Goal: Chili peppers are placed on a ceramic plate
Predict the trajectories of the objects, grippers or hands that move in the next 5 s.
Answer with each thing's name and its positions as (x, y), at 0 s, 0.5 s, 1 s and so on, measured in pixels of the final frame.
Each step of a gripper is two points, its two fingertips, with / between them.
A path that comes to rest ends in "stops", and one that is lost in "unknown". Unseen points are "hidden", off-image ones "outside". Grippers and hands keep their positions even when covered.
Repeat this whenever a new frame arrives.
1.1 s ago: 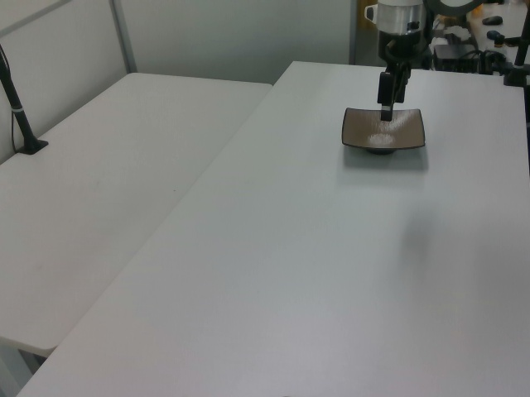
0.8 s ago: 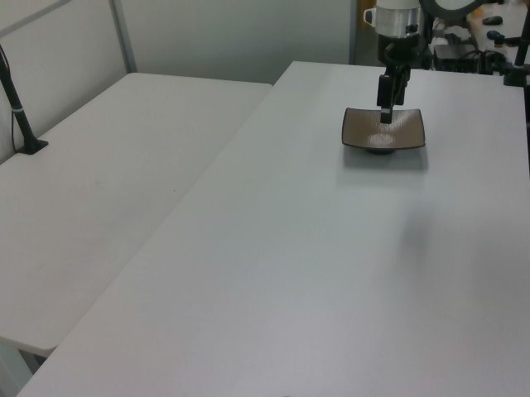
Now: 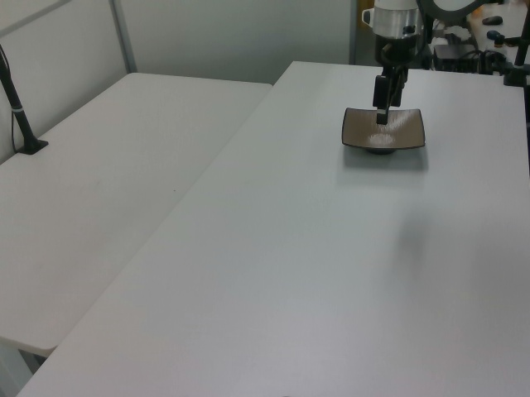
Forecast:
green chili pepper: hidden hidden hidden hidden hidden hidden hidden hidden (314, 370) (349, 269) (370, 171)
gripper: (395, 108)/(383, 125) (379, 132)/(362, 147) (361, 189)/(339, 205) (345, 254)/(327, 274) (354, 326)/(338, 355) (351, 379)/outside outside outside (319, 376)/(315, 393) (353, 265)/(355, 280) (373, 167)/(376, 178)

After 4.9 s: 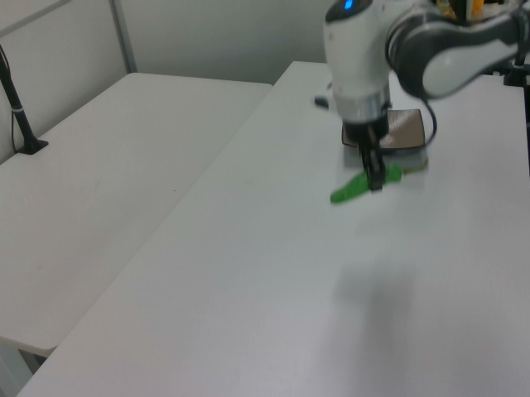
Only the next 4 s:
green chili pepper: (370, 182) (368, 114) (372, 108) (375, 127) (376, 133) stops
gripper: (373, 178)/(376, 190) (373, 110)/(372, 116) (382, 101)/(378, 106) (383, 111)/(378, 117) (387, 97)/(376, 110) (390, 91)/(381, 101) (386, 82)/(377, 94) (390, 89)/(379, 106) (391, 90)/(381, 107)

